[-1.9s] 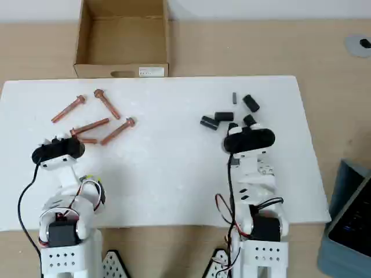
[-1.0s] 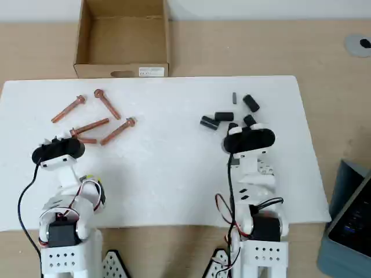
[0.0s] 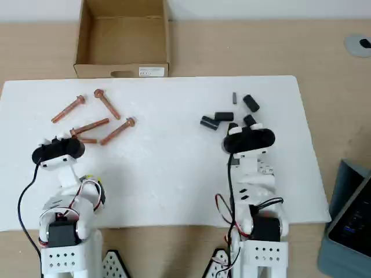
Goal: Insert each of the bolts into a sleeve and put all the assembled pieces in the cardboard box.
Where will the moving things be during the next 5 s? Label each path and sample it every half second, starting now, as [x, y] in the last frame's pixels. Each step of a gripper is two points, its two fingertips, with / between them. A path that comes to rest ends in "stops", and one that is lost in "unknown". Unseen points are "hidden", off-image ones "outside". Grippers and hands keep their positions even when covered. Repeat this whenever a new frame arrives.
left gripper: [85, 178]/[90, 177] [85, 178]/[90, 177] [80, 167]/[85, 166] [75, 166]/[81, 164] [75, 149]/[80, 150] [66, 147]/[71, 149] [68, 146]/[73, 149] [69, 145]/[73, 148] stops
right gripper: [246, 160]/[252, 159] [246, 160]/[252, 159] [253, 156]/[259, 156] [260, 125]/[267, 124] [256, 118]/[268, 113] [250, 119]/[266, 112] [247, 123]/[263, 115] [246, 126]/[261, 118] [247, 126]/[259, 120] [248, 126]/[258, 121] [253, 125]/[263, 119]

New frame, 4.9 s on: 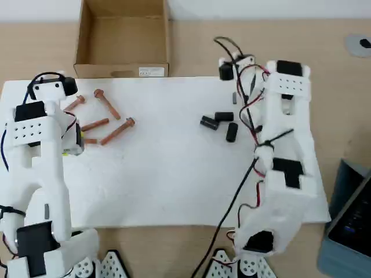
black sleeve: [256, 123] [267, 120] [267, 140] [268, 155] [271, 157] [271, 157] [272, 157] [272, 157] hidden hidden [213, 151]
copper bolt: [118, 131] [118, 131] [118, 131] [118, 131] [118, 131] [118, 131] [110, 133] [101, 136] [90, 151] [96, 156] [101, 143]
left gripper: [68, 145]/[73, 147] [78, 141]/[83, 144] [95, 130]/[103, 135] [109, 120]/[123, 127] [118, 118]/[131, 126] [121, 120]/[131, 129] [111, 121]/[121, 127] [101, 122]/[111, 125] [86, 137]/[96, 138] [88, 147]/[99, 145] [89, 138]/[100, 134]
right gripper: [251, 125]/[261, 120] [263, 123]/[272, 116] [264, 143]/[271, 135] [267, 160]/[272, 151] [270, 162]/[275, 152] [270, 162]/[275, 152] [271, 162]/[276, 153] [271, 162]/[276, 153] [274, 170]/[281, 162] [264, 169]/[273, 162] [225, 159]/[234, 152]

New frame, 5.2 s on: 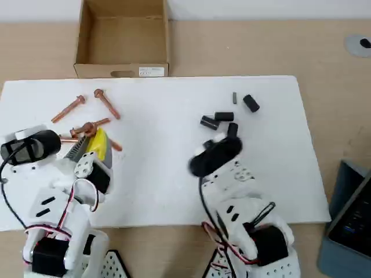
black sleeve: [213, 151] [191, 163] [175, 168] [172, 170] hidden hidden hidden hidden hidden hidden hidden
copper bolt: [103, 138] [136, 141] [148, 149] [153, 151] [164, 168] [171, 174] [179, 174] [208, 157] hidden hidden hidden
left gripper: [89, 134]/[100, 129] [122, 137]/[134, 131] [134, 143]/[147, 138] [139, 144]/[152, 139] [150, 159]/[164, 157] [148, 155]/[170, 158] [136, 143]/[156, 145] [82, 137]/[88, 135] [85, 162]/[90, 160] stops
right gripper: [209, 155]/[219, 148] [187, 167]/[195, 160] [172, 173]/[180, 165] [169, 175]/[176, 167] [168, 177]/[175, 170] [168, 178]/[176, 170] [173, 175]/[180, 168] [203, 161]/[213, 155] [208, 115]/[217, 110] [172, 57]/[182, 52] [154, 50]/[163, 45]

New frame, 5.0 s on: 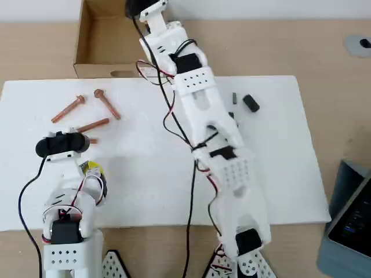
right gripper: [154, 50]/[163, 45] [151, 60]/[160, 55] [150, 61]/[162, 54] [150, 59]/[165, 49] [162, 57]/[178, 48] [188, 70]/[203, 60] [207, 107]/[219, 94] [208, 128]/[217, 112] [208, 130]/[217, 115] [209, 130]/[216, 117] [210, 129]/[215, 118]

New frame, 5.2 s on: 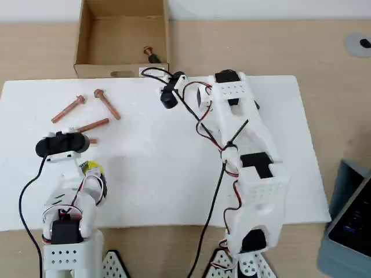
black sleeve: hidden hidden hidden hidden [279, 141] [280, 164] stops
copper bolt: [107, 104] [107, 104] [107, 104] [107, 104] [107, 104] [107, 104] [107, 104] [107, 105] [106, 107] [107, 103] [114, 79]
left gripper: [86, 163]/[92, 162] [86, 163]/[92, 162] [86, 163]/[92, 162] [84, 159]/[91, 158] [80, 141]/[90, 138] [80, 113]/[93, 106] [90, 97]/[104, 89] [93, 99]/[104, 93] [96, 101]/[105, 96] [99, 98]/[106, 94] [105, 72]/[113, 68]
right gripper: [210, 128]/[215, 119] [215, 124]/[220, 115] [234, 118]/[240, 109] [264, 123]/[269, 113] [280, 147]/[284, 136] [280, 170]/[285, 160] stops

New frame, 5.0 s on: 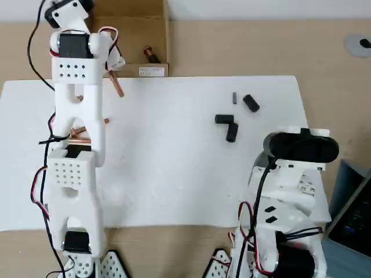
black sleeve: [280, 166] [278, 166] [265, 167] [250, 167] hidden [181, 164] [175, 170] [173, 171] hidden hidden hidden
copper bolt: [114, 79] [122, 83] [112, 135] [110, 158] [121, 157] [138, 141] [152, 141] [158, 146] [167, 161] [175, 173] [177, 176]
left gripper: [105, 72]/[113, 68] [114, 71]/[123, 68] [107, 119]/[118, 115] [102, 145]/[114, 142] [110, 146]/[122, 142] [124, 131]/[137, 126] [137, 131]/[151, 126] [144, 135]/[157, 130] [153, 150]/[167, 147] [158, 155]/[175, 158] [156, 151]/[179, 158]
right gripper: [281, 171]/[286, 162] [279, 171]/[284, 162] [265, 172]/[271, 163] [247, 172]/[255, 164] [226, 170]/[234, 163] [185, 169]/[194, 162] [172, 174]/[179, 167] stops

